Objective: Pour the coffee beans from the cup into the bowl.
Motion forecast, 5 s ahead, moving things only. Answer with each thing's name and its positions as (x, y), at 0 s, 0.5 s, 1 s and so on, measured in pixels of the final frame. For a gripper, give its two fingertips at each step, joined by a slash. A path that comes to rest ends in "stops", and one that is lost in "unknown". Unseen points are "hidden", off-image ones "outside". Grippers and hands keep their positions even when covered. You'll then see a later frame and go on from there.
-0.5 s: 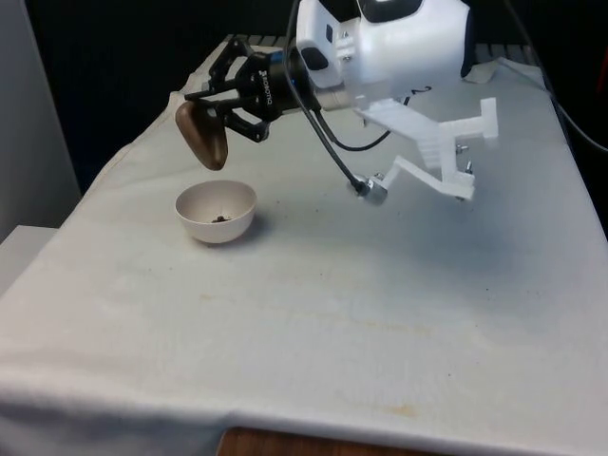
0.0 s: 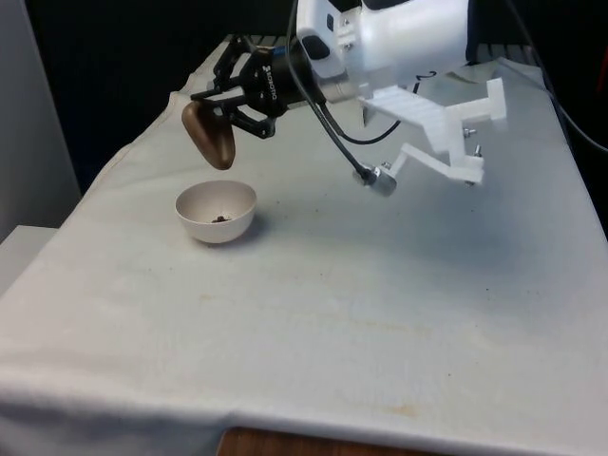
brown wooden cup: (209, 135) (223, 143) (238, 151) (252, 161) (268, 172) (283, 183) (297, 193) (312, 202) (324, 210) (336, 219) (346, 224)
black two-finger gripper: (192, 97)/(199, 105) (205, 107)/(212, 114) (217, 117)/(225, 123) (231, 128)/(238, 134) (245, 142)/(254, 148) (259, 155)/(269, 161) (273, 166)/(282, 172) (287, 178)/(296, 183) (299, 188)/(309, 193) (311, 199)/(321, 203) (319, 206)/(330, 211)

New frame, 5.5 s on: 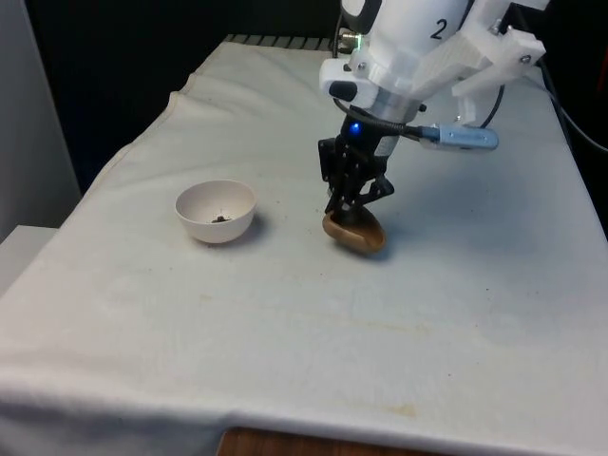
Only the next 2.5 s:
black two-finger gripper: (328, 213)/(338, 218) (332, 222)/(343, 225) (321, 202)/(357, 237) (320, 182)/(361, 218) (310, 159)/(354, 194) (289, 133)/(333, 166)

